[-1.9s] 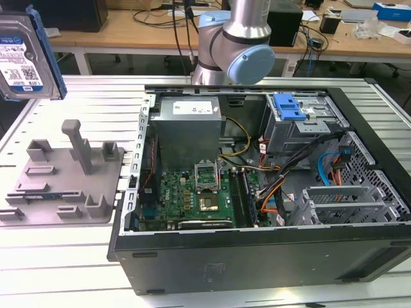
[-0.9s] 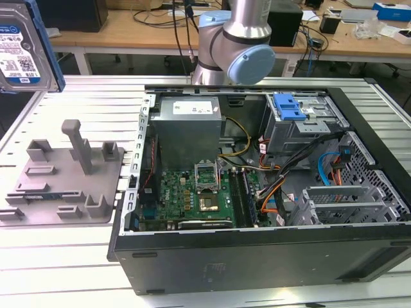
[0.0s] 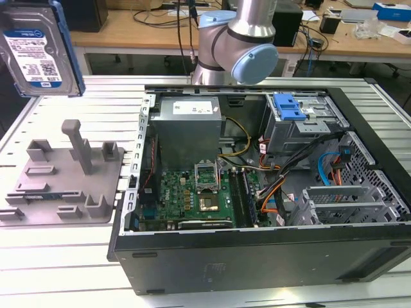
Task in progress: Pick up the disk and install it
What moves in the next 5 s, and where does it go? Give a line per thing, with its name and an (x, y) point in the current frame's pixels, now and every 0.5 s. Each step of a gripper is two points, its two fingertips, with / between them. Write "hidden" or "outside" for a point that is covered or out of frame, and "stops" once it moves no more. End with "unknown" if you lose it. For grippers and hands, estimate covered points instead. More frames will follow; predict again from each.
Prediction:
hard disk in blue caddy: (39, 52) (56, 55) (77, 58) (95, 61) (111, 64) (135, 67) (155, 71) (171, 74) (188, 82) (207, 90) (231, 99)
gripper: (12, 27)/(4, 34) (33, 29)/(26, 36) (57, 32)/(51, 39) (77, 35)/(72, 42) (95, 37)/(90, 44) (117, 40)/(114, 48) (140, 44)/(138, 52) (156, 46)/(155, 54) (169, 52)/(169, 61) (183, 58)/(183, 67) (208, 67)/(210, 77)

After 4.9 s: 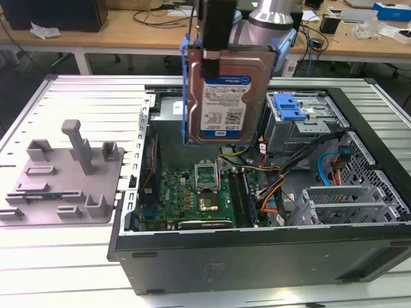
hard disk in blue caddy: (227, 98) (246, 105) (268, 113) (292, 122) (292, 122) (292, 122) (292, 122) (292, 122) (291, 121) (295, 122) (302, 123)
gripper: (204, 66)/(205, 76) (225, 73)/(228, 84) (251, 82)/(256, 94) (270, 88)/(276, 101) (274, 89)/(280, 102) (274, 89)/(281, 102) (274, 89)/(281, 102) (274, 89)/(281, 102) (273, 88)/(279, 101) (274, 89)/(280, 102) (277, 90)/(284, 104)

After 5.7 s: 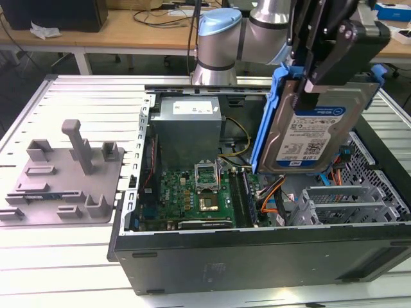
hard disk in blue caddy: (311, 126) (326, 128) (341, 131) (353, 132) (366, 133) (374, 134) (376, 134) (378, 135) (377, 137) (376, 141) (375, 143)
gripper: (295, 94)/(303, 107) (308, 96)/(317, 110) (325, 98)/(335, 113) (342, 99)/(353, 114) (360, 100)/(372, 114) (370, 100)/(383, 114) (373, 101)/(386, 115) (373, 101)/(386, 115) (373, 104)/(385, 118) (372, 107)/(384, 122) (371, 110)/(383, 124)

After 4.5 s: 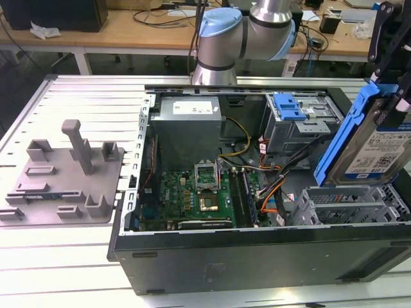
hard disk in blue caddy: (376, 141) (375, 143) (374, 146) (373, 148) (372, 150) (371, 151) (370, 153) (369, 154) (368, 155) stops
gripper: (372, 107)/(384, 122) (371, 110)/(383, 124) (370, 112)/(382, 127) (369, 115)/(381, 130) (367, 118)/(379, 132) (366, 119)/(378, 134) (365, 120)/(377, 135) (364, 122)/(376, 137) (363, 124)/(375, 139) stops

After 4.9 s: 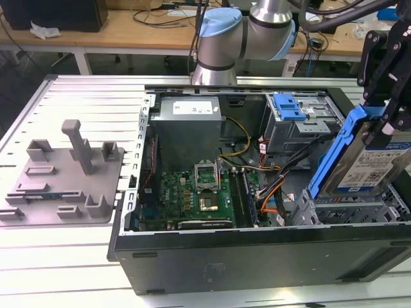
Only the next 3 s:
hard disk in blue caddy: (367, 158) (367, 159) (365, 162) (364, 166) (363, 168) (361, 171) (360, 175)
gripper: (362, 127)/(373, 141) (362, 128)/(373, 143) (361, 130)/(372, 145) (359, 134)/(370, 149) (358, 136)/(369, 151) (357, 140)/(367, 154) (356, 143)/(367, 158)

